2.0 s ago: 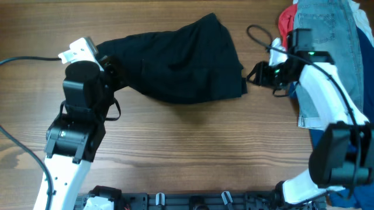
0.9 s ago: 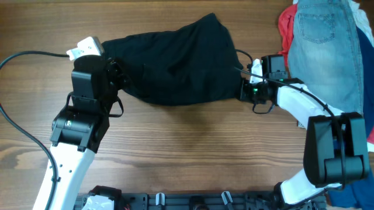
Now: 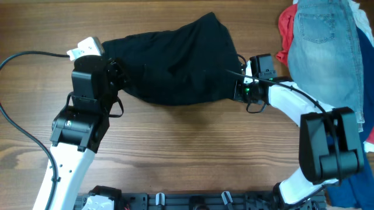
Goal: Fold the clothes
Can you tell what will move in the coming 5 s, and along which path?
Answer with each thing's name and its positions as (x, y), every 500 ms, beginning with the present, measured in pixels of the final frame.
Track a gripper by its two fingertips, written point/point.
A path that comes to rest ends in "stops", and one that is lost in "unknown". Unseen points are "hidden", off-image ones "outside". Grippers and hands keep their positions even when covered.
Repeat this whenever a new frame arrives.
black shorts: (178, 65) (180, 62) (182, 78) (179, 86) (176, 85) (169, 87) (167, 87) (171, 85) (184, 80) (197, 75) (205, 72)
robot's left gripper: (117, 59)/(117, 59) (107, 60)/(107, 59) (103, 92)/(103, 92) (106, 110)/(106, 110) (92, 106)/(92, 106) (85, 113)/(96, 88) (69, 96)/(83, 69) (72, 100)/(89, 74) (73, 100)/(90, 74) (86, 97)/(104, 73) (127, 96)/(145, 87)
robot's right gripper: (236, 94)/(236, 94) (260, 75)/(260, 75) (282, 62)/(282, 62) (243, 38)/(243, 38) (215, 25)/(215, 25) (201, 33)/(221, 29) (208, 46)/(231, 41) (223, 60)/(242, 62) (226, 61)/(227, 61) (264, 62)/(270, 66) (264, 32)/(288, 43)

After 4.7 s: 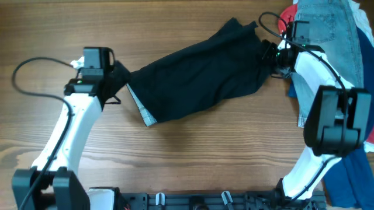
black shorts: (202, 73) (207, 70) (206, 68) (203, 66) (203, 66) (203, 66) (204, 66) (203, 67) (192, 68) (180, 68) (194, 64)
robot's left gripper: (103, 92)/(125, 73) (139, 98)/(156, 94) (124, 62)/(146, 58) (118, 61)/(141, 58) (109, 68)/(136, 60) (121, 77)/(145, 68) (125, 83)/(149, 76) (144, 74)/(144, 74) (114, 73)/(115, 72) (123, 55)/(124, 55) (164, 47)/(164, 47)
robot's right gripper: (256, 52)/(276, 65) (262, 32)/(286, 42) (252, 33)/(276, 42) (244, 31)/(270, 36) (249, 48)/(249, 48) (252, 52)/(252, 52) (252, 52)/(253, 52) (253, 53)/(253, 53) (238, 41)/(246, 41) (225, 53)/(226, 54) (224, 63)/(224, 63)

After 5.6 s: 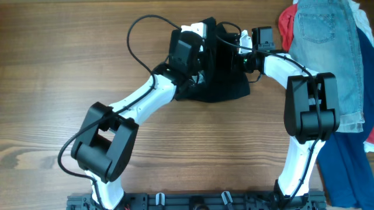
black shorts: (210, 64) (209, 65) (208, 65) (152, 52) (104, 45) (81, 47) (78, 48) (77, 47) (78, 47) (78, 46) (71, 44)
robot's left gripper: (215, 49)/(216, 49) (209, 48)/(234, 47) (200, 73)/(223, 83) (184, 57)/(207, 64) (81, 55)/(91, 34) (66, 55)/(81, 37) (97, 40)/(124, 49) (86, 54)/(111, 66) (91, 60)/(103, 65) (106, 52)/(106, 52) (90, 42)/(93, 40)
robot's right gripper: (224, 63)/(224, 63) (258, 25)/(264, 27) (268, 26)/(277, 30) (268, 30)/(277, 34) (267, 31)/(276, 35) (259, 31)/(269, 36) stops

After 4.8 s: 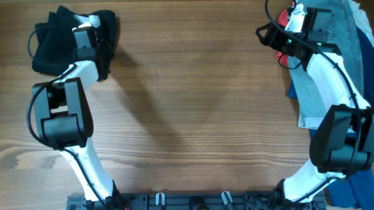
black shorts: (74, 44) (66, 44) stops
robot's left gripper: (101, 46)/(102, 46) (81, 35)/(106, 29) (47, 30)/(76, 24) (54, 43)/(81, 37) (61, 44)/(87, 42) (62, 37)/(88, 36) (33, 7)/(67, 3) (55, 31)/(85, 23) (58, 37)/(88, 29) stops
robot's right gripper: (257, 31)/(270, 37) (257, 31)/(270, 37) (257, 31)/(270, 37) (257, 31)/(271, 37) (258, 31)/(271, 37) (258, 31)/(271, 37) (256, 13)/(278, 15) (278, 14)/(312, 4) (275, 47)/(308, 44) (273, 70)/(308, 62) (260, 99)/(292, 91)

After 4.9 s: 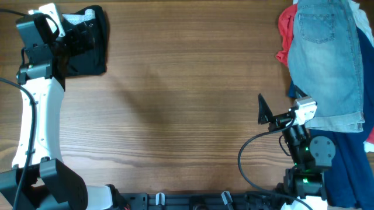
robot's left gripper: (58, 37)/(88, 29) (58, 37)/(88, 29) (58, 37)/(88, 29) (58, 37)/(88, 29) (53, 38)/(84, 30) (43, 43)/(78, 35) (67, 94)/(96, 82) (77, 107)/(106, 100) (77, 112)/(107, 105) (81, 115)/(108, 106) (83, 116)/(110, 107)
robot's right gripper: (261, 95)/(293, 87) (250, 109)/(280, 101) (251, 113)/(281, 105) stops

